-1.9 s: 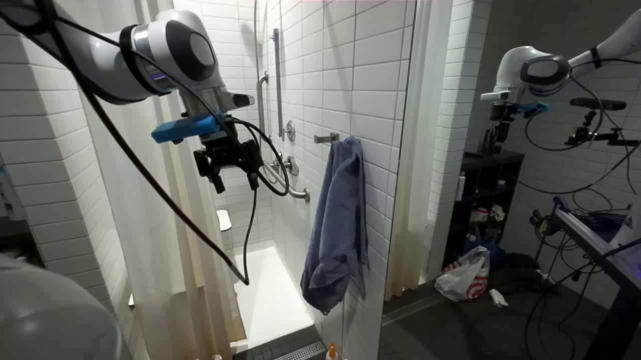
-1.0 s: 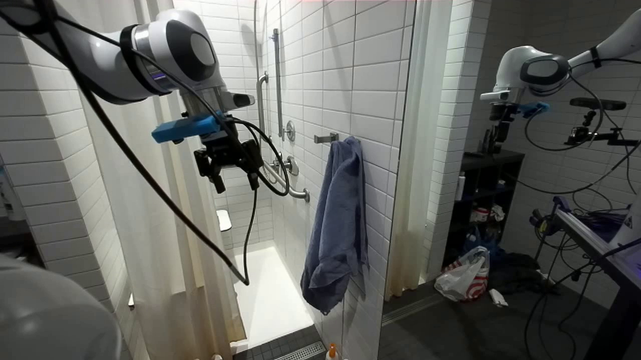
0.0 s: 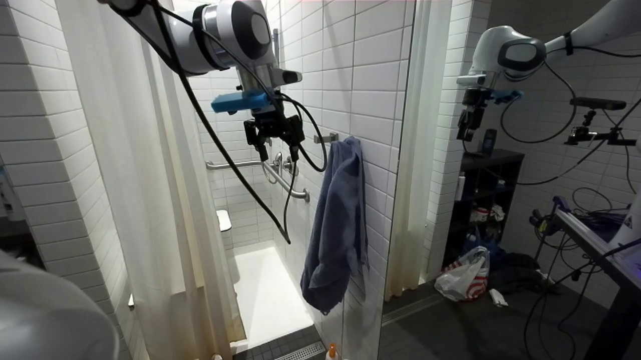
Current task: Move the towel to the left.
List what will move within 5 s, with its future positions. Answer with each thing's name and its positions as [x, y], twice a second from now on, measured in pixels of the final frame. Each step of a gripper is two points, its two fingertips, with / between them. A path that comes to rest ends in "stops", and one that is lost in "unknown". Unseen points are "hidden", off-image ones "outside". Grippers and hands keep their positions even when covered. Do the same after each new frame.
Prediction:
gripper: [296, 163]/[268, 163] [298, 164]/[270, 164] [315, 148]/[288, 146] [322, 142]/[299, 137] [324, 142]/[300, 138] [333, 141]/[309, 136] [330, 137]/[314, 130] [340, 137]/[330, 129] [350, 139]/[339, 133] [342, 140]/[328, 134] [340, 141]/[321, 135]

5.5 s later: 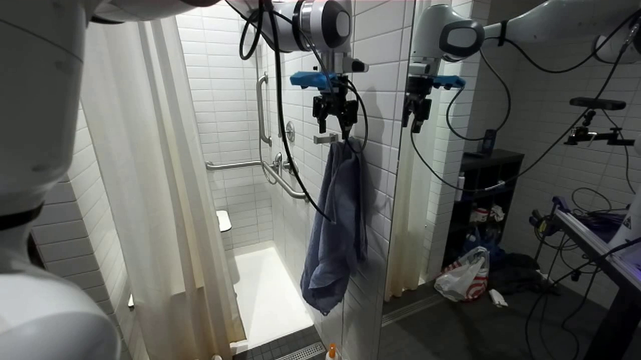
gripper: [345, 140]/[324, 135] [343, 142]/[322, 137] [336, 147]/[316, 142] [339, 146]/[320, 140] [343, 147]/[324, 141] [343, 150]/[324, 144] [343, 155]/[324, 149] [347, 161]/[328, 156] [356, 166]/[334, 164] [359, 164]/[336, 162] [360, 163]/[337, 162]

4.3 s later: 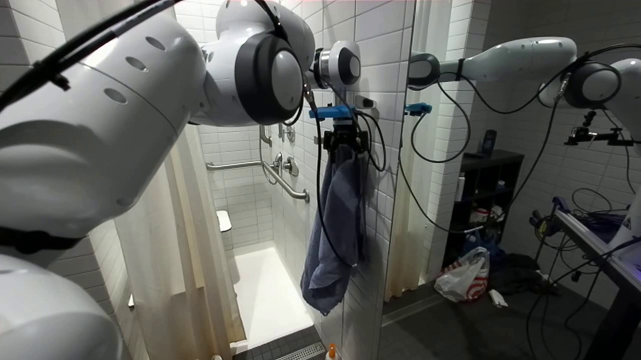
gripper: [357, 167]/[334, 164] [360, 163]/[337, 162] [360, 165]/[337, 163] [359, 178]/[335, 174] [353, 187]/[328, 183] [353, 186]/[328, 182] [351, 186]/[327, 182] [363, 180]/[340, 179] [359, 180]/[336, 180] [348, 180]/[325, 179] [346, 181]/[333, 180]

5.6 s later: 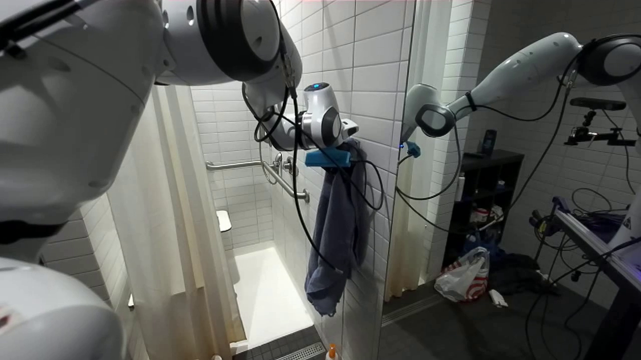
blue towel: [335, 228] [339, 226] [330, 216] [320, 206] [308, 204] [305, 205] [302, 213] [308, 207] [316, 196] [321, 195] [325, 200]
gripper: [344, 181]/[342, 181] [347, 176]/[345, 176] [341, 153]/[339, 153] [325, 129]/[322, 130] [313, 126]/[310, 126] [308, 130]/[305, 131] [305, 137]/[302, 137] [312, 135]/[310, 136] [319, 128]/[317, 129] [337, 129]/[336, 129] [341, 131]/[339, 131]

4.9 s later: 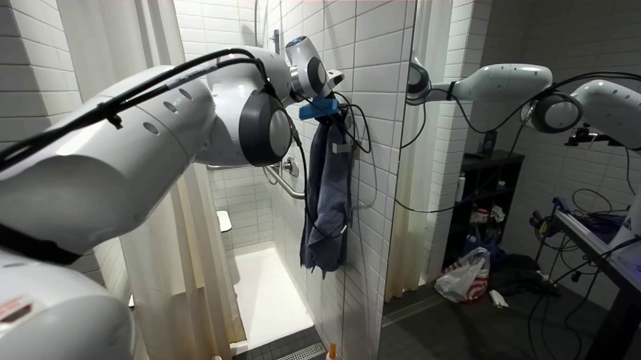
blue towel: [327, 200] [322, 200] [320, 197] [320, 196] [321, 197] [321, 198] [322, 200] [322, 200] [321, 208] [319, 217] [317, 224]
gripper: [342, 131]/[340, 131] [336, 130]/[334, 131] [327, 129]/[325, 130] [326, 124]/[324, 124] [322, 130]/[321, 131] [329, 131]/[327, 131] [333, 131]/[331, 132] [333, 132]/[331, 133] [339, 129]/[327, 134] [341, 124]/[322, 132] [338, 130]/[318, 137]

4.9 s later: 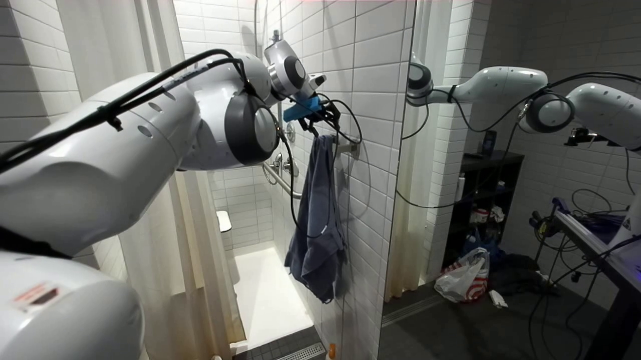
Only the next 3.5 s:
gripper: [339, 129]/[319, 136] [327, 114]/[306, 120] [308, 113]/[285, 116] [305, 132]/[283, 131] stops

